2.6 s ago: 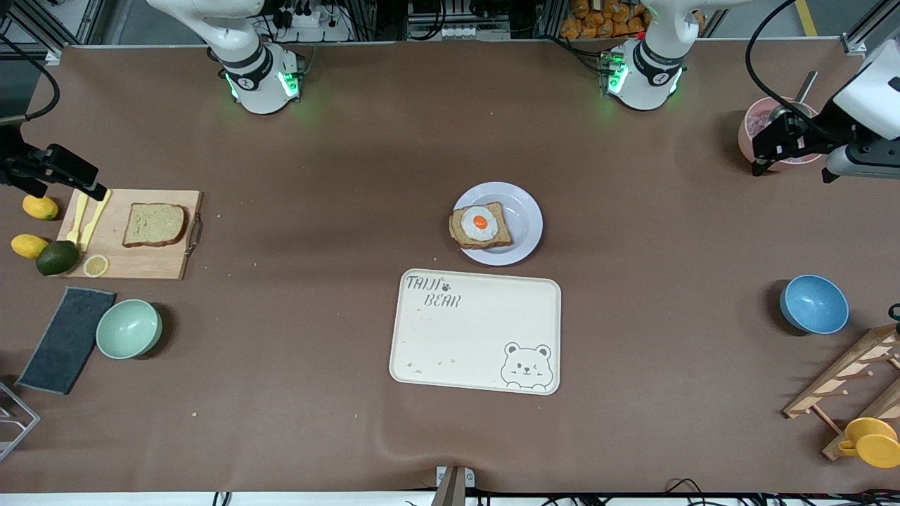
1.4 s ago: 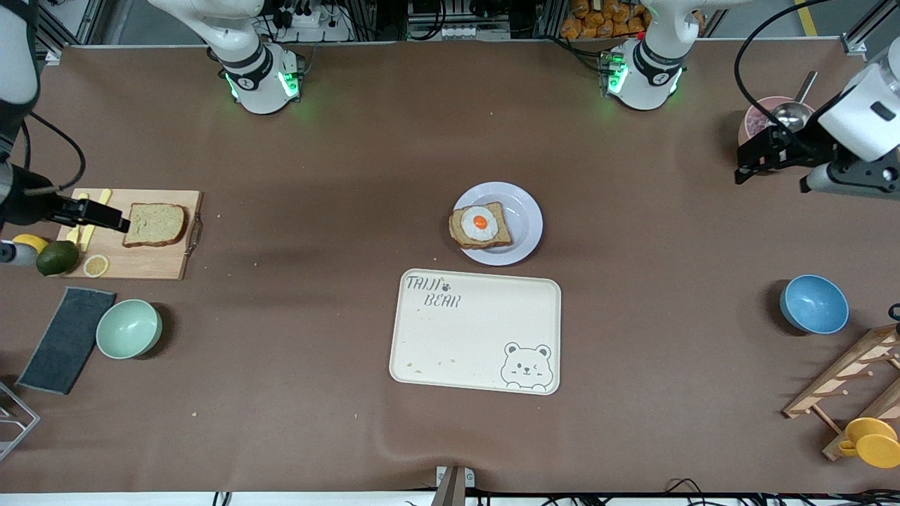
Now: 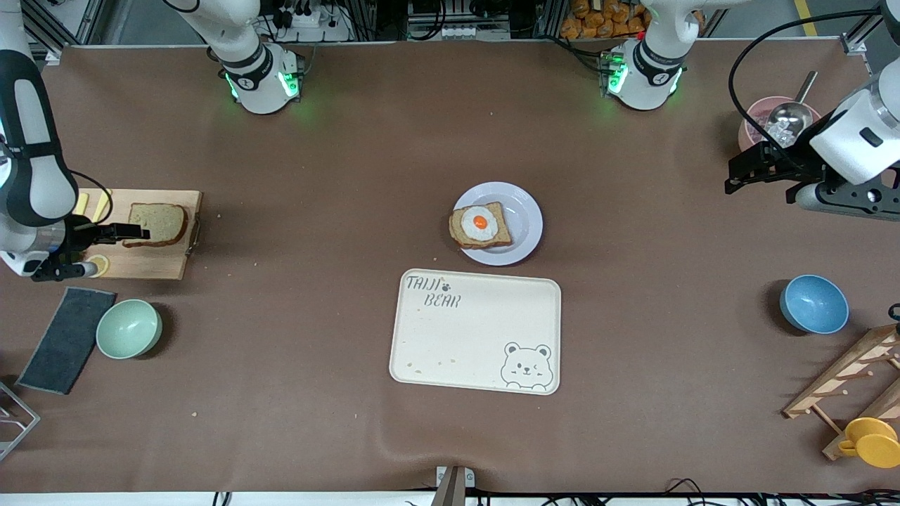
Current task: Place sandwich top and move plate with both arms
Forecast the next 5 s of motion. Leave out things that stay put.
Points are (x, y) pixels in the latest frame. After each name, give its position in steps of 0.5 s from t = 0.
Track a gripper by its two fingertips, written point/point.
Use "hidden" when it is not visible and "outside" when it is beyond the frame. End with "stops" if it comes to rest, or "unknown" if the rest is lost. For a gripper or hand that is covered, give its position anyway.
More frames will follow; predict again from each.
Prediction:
plain bread slice: (155, 225) (155, 225) (155, 225) (163, 224) (177, 229) (222, 234) (301, 226) (384, 216) (441, 217) (480, 218) (488, 220)
robot's right gripper: (114, 239)/(145, 234) (107, 232)/(135, 225) (127, 231)/(142, 227) (134, 230)/(139, 228) (146, 232)/(148, 232) (191, 243)/(193, 242) (269, 224)/(272, 224) (363, 214)/(366, 215) (418, 213)/(420, 213) (455, 211)/(458, 212) (467, 212)/(471, 213)

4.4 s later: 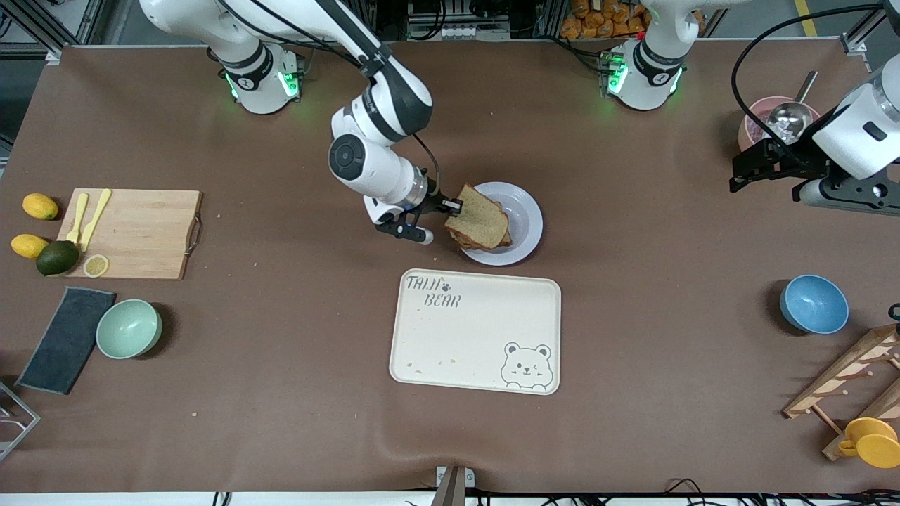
robot's left gripper: (734, 187)/(791, 195) (734, 187)/(791, 195) (734, 187)/(791, 195) (735, 187)/(792, 195) (734, 188)/(791, 196) (681, 196)/(722, 205) (638, 205)/(671, 216) (588, 213)/(612, 226) (557, 213)/(575, 227) (539, 215)/(556, 228) (522, 220)/(538, 231)
robot's right gripper: (453, 211)/(456, 212) (468, 211)/(471, 212) (453, 210)/(474, 217) (384, 204)/(418, 220) (292, 212)/(330, 228) (177, 235)/(214, 242) (99, 221)/(145, 223) (78, 200)/(126, 199) (84, 207)/(134, 210) (44, 199)/(98, 204) (32, 196)/(86, 202)

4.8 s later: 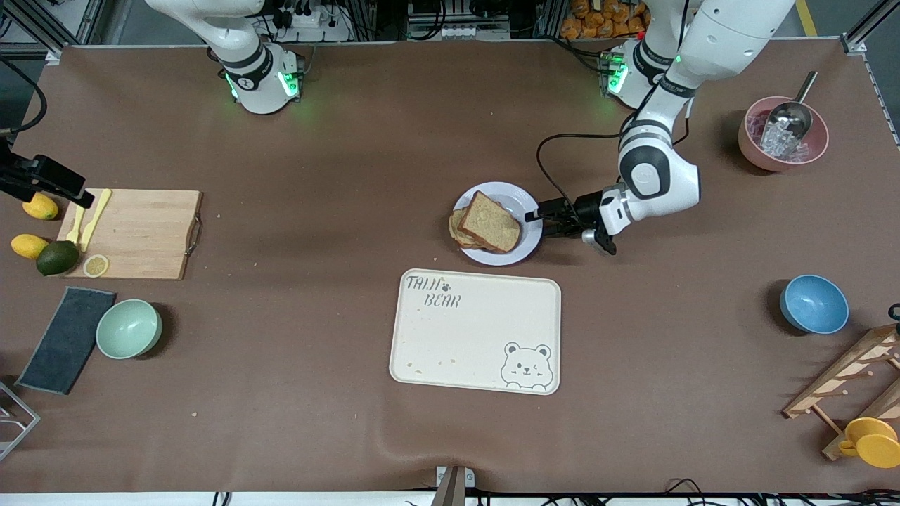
plain bread slice: (489, 222) (489, 222) (488, 222) (489, 232) (488, 261) (478, 313) (471, 325) stops
round white plate: (498, 224) (498, 224) (496, 222) (496, 232) (490, 261) (479, 311) (473, 323) stops
bread slice with fried egg: (480, 225) (480, 225) (478, 226) (478, 238) (471, 270) (461, 326) (456, 338) stops
robot's left gripper: (525, 219)/(542, 231) (517, 221)/(532, 230) (520, 227)/(524, 229) (523, 234)/(524, 235) (520, 259)/(521, 260) (510, 309)/(511, 310) (499, 318)/(500, 318) (498, 314)/(499, 314) (497, 315)/(506, 316) (519, 329)/(543, 332) (557, 347)/(585, 354)

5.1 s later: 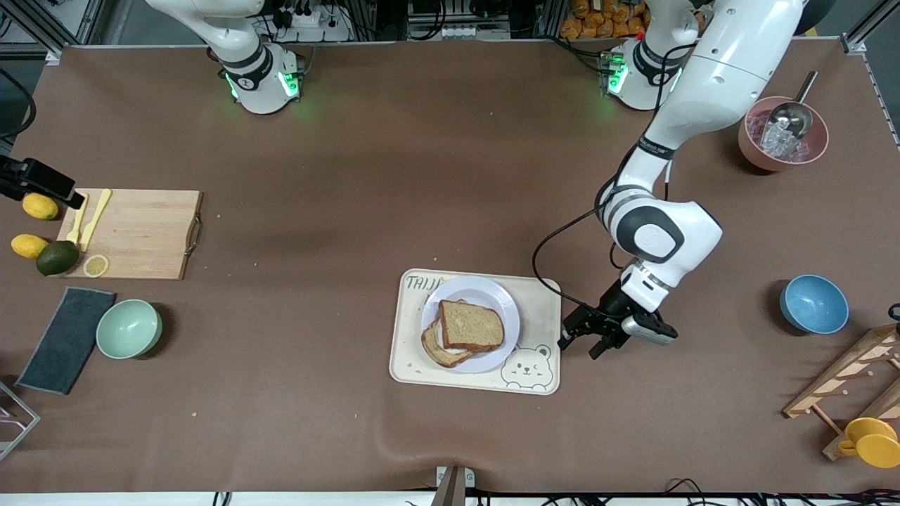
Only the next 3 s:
robot's left gripper: (562, 348)/(590, 356) (579, 345)/(611, 357) (621, 344)/(655, 360) (687, 333)/(721, 352) (731, 301)/(772, 315) (726, 215)/(781, 221) (721, 181)/(778, 187)

